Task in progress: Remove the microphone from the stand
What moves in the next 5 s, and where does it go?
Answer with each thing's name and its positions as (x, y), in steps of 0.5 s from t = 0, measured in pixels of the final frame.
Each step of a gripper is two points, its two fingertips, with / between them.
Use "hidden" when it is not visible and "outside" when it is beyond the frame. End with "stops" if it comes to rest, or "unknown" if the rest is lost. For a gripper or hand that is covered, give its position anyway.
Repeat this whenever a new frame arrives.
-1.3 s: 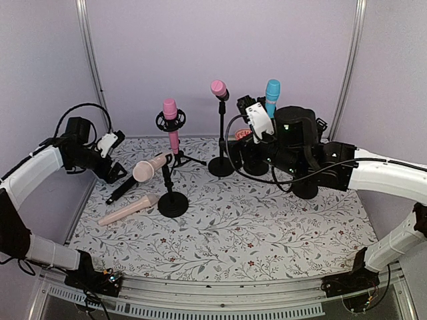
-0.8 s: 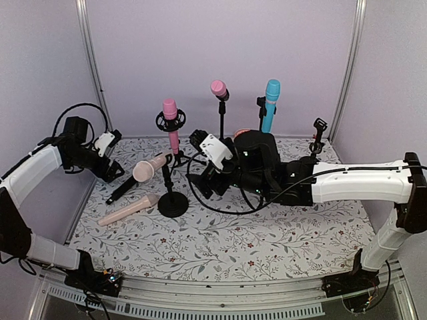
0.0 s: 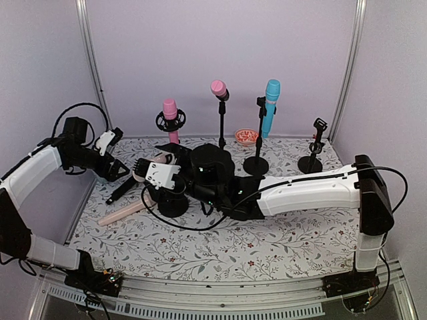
beige microphone: (150, 167) (158, 164) (166, 162) (173, 160) (177, 158) (181, 157) (186, 157) (188, 159) (187, 162) (182, 153) (187, 111)
short black round-base microphone stand: (171, 191) (172, 192) (172, 194) (173, 195) (175, 198) (178, 203) (184, 206) (188, 208) (191, 209) (190, 206) (181, 200)
robot's left gripper: (113, 160)/(128, 172) (120, 164)/(133, 175) (135, 168)/(145, 181) (162, 172)/(168, 185) (186, 172)/(190, 182) (189, 172)/(191, 175) (192, 169)/(194, 172) (198, 169)/(199, 172) (200, 169)/(201, 173) (200, 169)/(201, 173) (191, 171)/(197, 183)
robot's right gripper: (145, 183)/(157, 148) (140, 172)/(148, 152) (152, 173)/(160, 156) (166, 168)/(175, 150) (168, 163)/(179, 146) (171, 162)/(182, 144) (175, 165)/(185, 145) (177, 170)/(186, 149) (174, 176)/(183, 154) (159, 182)/(167, 157) (172, 109)/(195, 79)

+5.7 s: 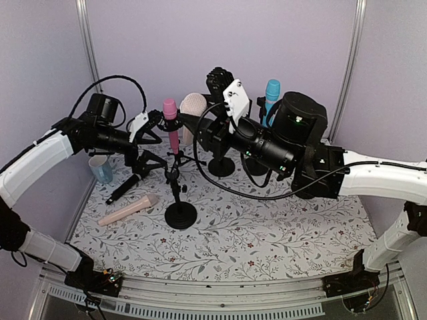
beige microphone: (191, 116) (169, 129) (157, 139) (138, 166) (130, 201) (125, 224) (123, 221) stops
short black round-base microphone stand: (179, 202) (179, 202) (179, 202) (179, 202) (179, 202) (179, 202) (184, 202) (215, 195) (261, 189) (283, 187) (299, 185)
robot's left gripper: (160, 142)/(166, 164) (159, 145)/(161, 164) (156, 153)/(156, 161) (126, 181)/(128, 188) (110, 227)/(111, 234) (107, 228)/(109, 237) (108, 218)/(112, 231) (111, 212)/(117, 228) (114, 204)/(122, 225) (119, 192)/(128, 212) (120, 191)/(129, 211)
robot's right gripper: (180, 115)/(196, 99) (163, 120)/(175, 109) (160, 118)/(170, 111) (171, 148)/(194, 134) (165, 167)/(186, 151) (160, 176)/(178, 161) (170, 171)/(177, 163) (212, 163)/(220, 156) (263, 155)/(271, 149) (283, 153)/(292, 148) (302, 150)/(311, 147)

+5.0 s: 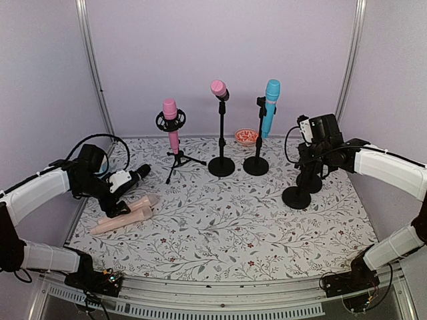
blue microphone: (270, 107) (270, 107) (270, 107) (270, 107) (270, 107) (270, 107) (267, 110) (257, 118) (230, 136) (205, 152) (218, 159)
tall black round-base microphone stand: (258, 147) (258, 147) (258, 147) (258, 147) (258, 147) (258, 147) (256, 148) (246, 167) (221, 187) (198, 203) (202, 205)
robot's left gripper: (120, 191)/(129, 211) (121, 192)/(130, 212) (121, 190)/(130, 210) (121, 189)/(130, 209) (122, 185)/(131, 205) (121, 182)/(131, 203) (121, 181)/(131, 201) (124, 172)/(134, 193) (133, 164)/(142, 185) (154, 159)/(154, 182) (188, 144)/(182, 165)
robot's right gripper: (303, 150)/(312, 146) (307, 151)/(316, 148) (309, 156)/(318, 153) (300, 135)/(326, 130) (264, 105)/(288, 97) (262, 96)/(276, 92) (259, 98)/(270, 93) (246, 103)/(258, 97) (209, 124)/(219, 115) (193, 142)/(199, 130) (203, 142)/(211, 125)

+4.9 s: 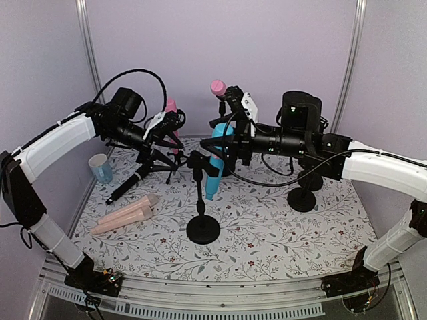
blue microphone: (218, 159) (218, 159) (219, 159) (220, 159) (224, 158) (262, 106) (226, 109) (186, 122) (163, 156) (168, 181) (212, 173)
black microphone: (129, 183) (129, 183) (129, 183) (129, 183) (129, 183) (129, 183) (129, 183) (129, 183) (129, 183) (125, 181) (115, 177)
robot's left gripper: (182, 147)/(177, 169) (198, 148)/(189, 170) (199, 151)/(192, 166) (200, 156)/(195, 168) (200, 157)/(198, 161) (201, 151)/(194, 170) (182, 133)/(177, 162) (172, 131)/(169, 149) (153, 151)/(153, 156) (121, 191)/(121, 192) (122, 189)/(124, 194)
robot's right gripper: (201, 144)/(211, 125) (204, 144)/(211, 130) (205, 145)/(210, 132) (206, 146)/(211, 133) (208, 146)/(213, 134) (255, 83)/(260, 69) (213, 86)/(220, 75) (170, 105)/(177, 94) (166, 125)/(183, 101) (194, 136)/(211, 113) (195, 147)/(212, 123)

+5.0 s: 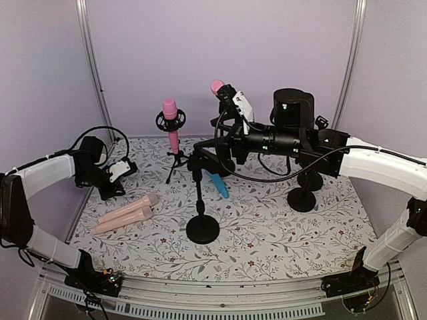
tall black round-base microphone stand: (202, 205) (202, 205) (202, 205) (219, 195) (245, 181) (272, 166) (280, 162) (286, 159) (290, 158) stops
robot's left gripper: (122, 189)/(124, 194) (132, 180)/(136, 189) (133, 178)/(139, 191) (133, 177)/(139, 191) (136, 178)/(142, 192) (137, 177)/(142, 191) (137, 177)/(142, 191) (135, 176)/(142, 192) (129, 169)/(138, 186) (124, 169)/(134, 187) (125, 173)/(134, 191)
robot's right gripper: (195, 147)/(212, 123) (190, 155)/(205, 131) (189, 167)/(199, 148) (193, 161)/(198, 152) (244, 134)/(251, 126) (268, 124)/(276, 118) (284, 118)/(293, 114) (278, 110)/(302, 101) (212, 149)/(235, 136) (213, 183)/(230, 174) (212, 184)/(225, 178)

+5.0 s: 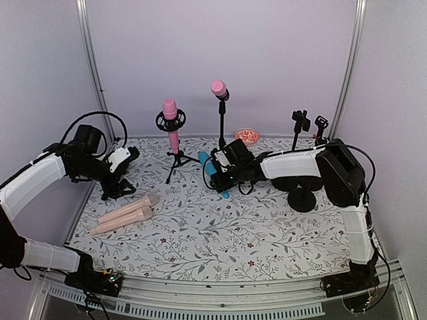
blue microphone: (213, 173) (213, 175) (213, 176) (215, 177) (220, 186) (212, 218) (174, 229) (156, 233) stops
robot's right gripper: (212, 184)/(225, 178) (221, 186)/(222, 186) (217, 197)/(230, 191) (211, 179)/(224, 174) (220, 192)/(226, 189) (216, 233)/(221, 227) (182, 239)/(184, 231) (165, 241)/(166, 233) (161, 241)/(163, 220) (173, 170)/(189, 148) (195, 110)/(219, 94)

